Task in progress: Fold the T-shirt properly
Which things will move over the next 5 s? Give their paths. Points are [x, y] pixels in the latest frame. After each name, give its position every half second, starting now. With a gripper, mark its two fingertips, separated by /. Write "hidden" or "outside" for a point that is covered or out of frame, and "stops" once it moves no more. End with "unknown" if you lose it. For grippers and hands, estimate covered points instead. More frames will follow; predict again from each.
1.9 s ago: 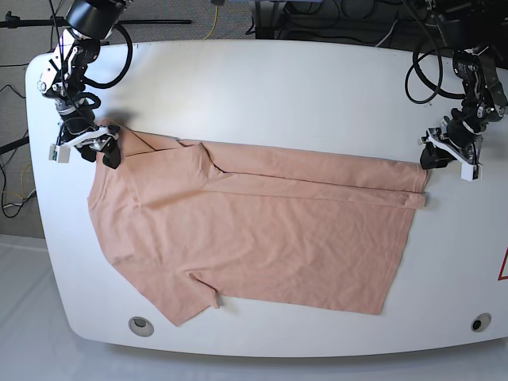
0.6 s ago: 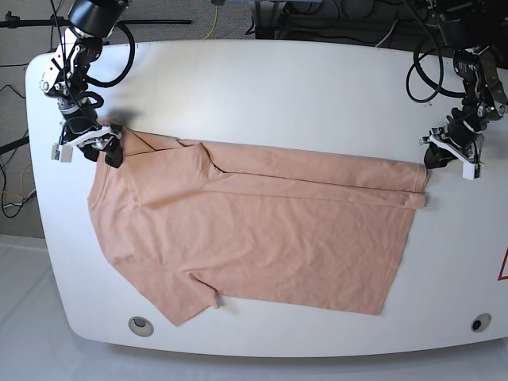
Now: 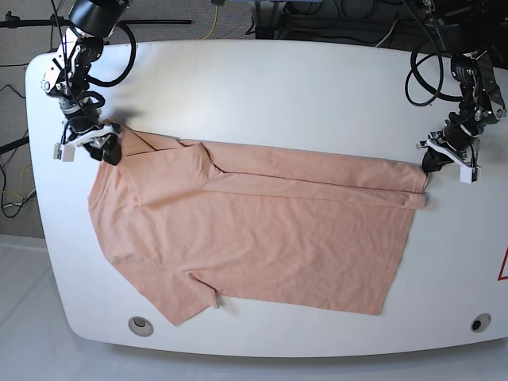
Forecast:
robot's left gripper: [430, 172]/[430, 172] [428, 172]/[427, 172] [432, 170]/[415, 171] [433, 161]/[420, 163] [423, 142]/[423, 142] [421, 146]/[421, 146] [425, 156]/[424, 156] [432, 162]/[422, 164] [446, 165]/[432, 169] [449, 165]/[433, 168] [445, 174]/[428, 178]
robot's right gripper: [117, 162]/[105, 158] [114, 158]/[112, 158] [118, 159]/[117, 159] [123, 150]/[122, 150] [117, 138]/[116, 138] [122, 141]/[121, 141] stops

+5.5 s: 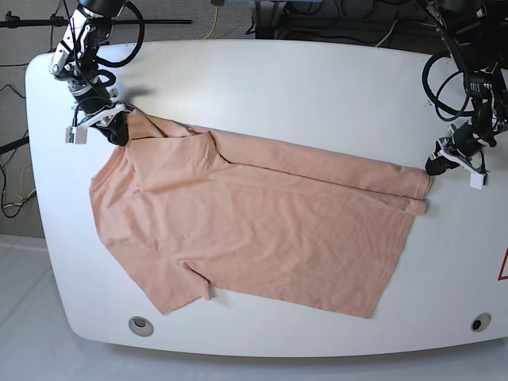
robot's left gripper: [432, 172]/[432, 172] [428, 171]/[428, 171] [427, 170]/[427, 170] [430, 161]/[430, 161] [446, 167]/[430, 171] [442, 170]/[431, 172] [444, 173]/[433, 176] [438, 176]/[438, 177] [438, 175]/[438, 175] [446, 177]/[436, 182] [445, 180]/[433, 186]

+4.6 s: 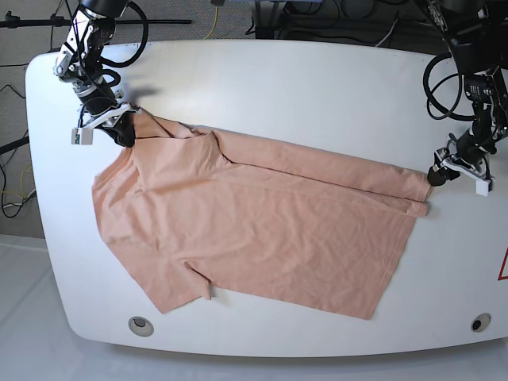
peach T-shirt: [250, 218] [250, 218] [250, 218] [250, 218] [250, 218] [250, 218] [250, 218] [251, 216] [252, 214] [252, 194] [253, 197]
robot's left gripper: [446, 178]/[435, 183] [444, 181]/[432, 187] [448, 176]/[436, 181] [443, 177]/[432, 182] [439, 182]/[430, 188] [433, 184]/[433, 184] [435, 184]/[432, 186] [445, 186]/[430, 195] [432, 168]/[431, 168] [436, 148]/[436, 148] [437, 172]/[436, 172]
robot's right gripper: [130, 143]/[129, 143] [131, 143]/[130, 143] [131, 144]/[130, 143] [132, 144]/[131, 144] [132, 144]/[131, 144] [132, 144]/[131, 144] [132, 144]/[131, 144] [132, 144]/[131, 144] [124, 139]/[123, 139] [122, 126]/[121, 126] [129, 134]/[128, 134]

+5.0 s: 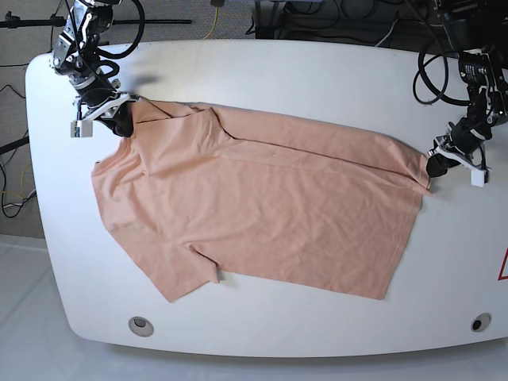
peach T-shirt: [253, 198] [255, 189] [257, 180] [259, 171] [261, 164] [264, 156] [264, 155] stops
robot's left gripper: [436, 172]/[436, 172] [434, 130]/[433, 130] [442, 109]/[441, 109] [443, 108]/[443, 108] [441, 92]/[441, 92] [449, 81]/[448, 81] [449, 80]/[449, 80] [449, 76]/[448, 76] [449, 73]/[448, 73] [460, 75]/[451, 76] [471, 76]/[456, 77]
robot's right gripper: [129, 134]/[128, 133] [122, 109]/[121, 109] [119, 100]/[118, 100] [119, 100]/[117, 100] [119, 92]/[117, 92] [119, 91]/[117, 91] [119, 91]/[117, 91] [119, 91]/[117, 91] [119, 90]/[118, 90] [125, 92]/[113, 92] [119, 91]/[104, 92]

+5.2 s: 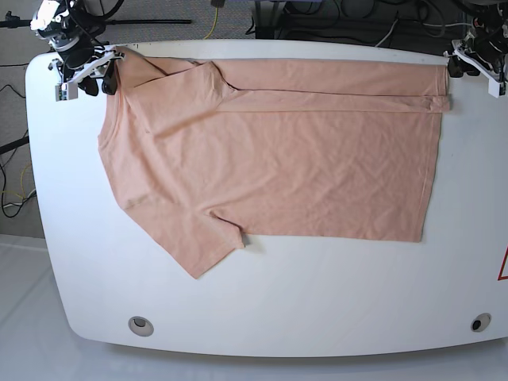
robot's left gripper: [470, 76]/[456, 77] [472, 90]/[458, 91] [476, 108]/[462, 108] [473, 145]/[458, 144] [454, 172]/[438, 170] [460, 189]/[444, 188] [442, 191]/[428, 193] [442, 214]/[428, 216] [448, 233]/[435, 236] [437, 218]/[424, 221] [437, 218]/[425, 221]
robot's right gripper: [114, 94]/[99, 95] [111, 90]/[96, 90] [110, 98]/[93, 98] [107, 137]/[89, 139] [106, 169]/[89, 171] [128, 189]/[111, 191] [131, 216]/[115, 217] [150, 233]/[135, 233] [171, 243]/[153, 244] [166, 240]/[148, 240] [170, 232]/[152, 232]

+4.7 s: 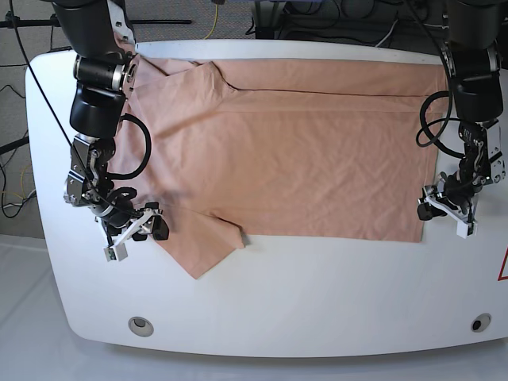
robot's left gripper: [436, 217]/[423, 219] [436, 217]/[423, 220] [437, 218]/[424, 221] [434, 218]/[421, 221] [434, 216]/[421, 219] [435, 216]/[422, 218] [439, 216]/[425, 218] [437, 216]/[423, 219] [436, 215]/[422, 218] [421, 219]/[407, 221] [419, 219]/[408, 221]
robot's right gripper: [165, 238]/[148, 238] [172, 230]/[154, 229] [167, 234]/[151, 232] [155, 234]/[137, 231] [158, 236]/[140, 234] [165, 235]/[147, 234] [167, 233]/[149, 233] [166, 232]/[155, 232] [163, 230]/[159, 230] stops

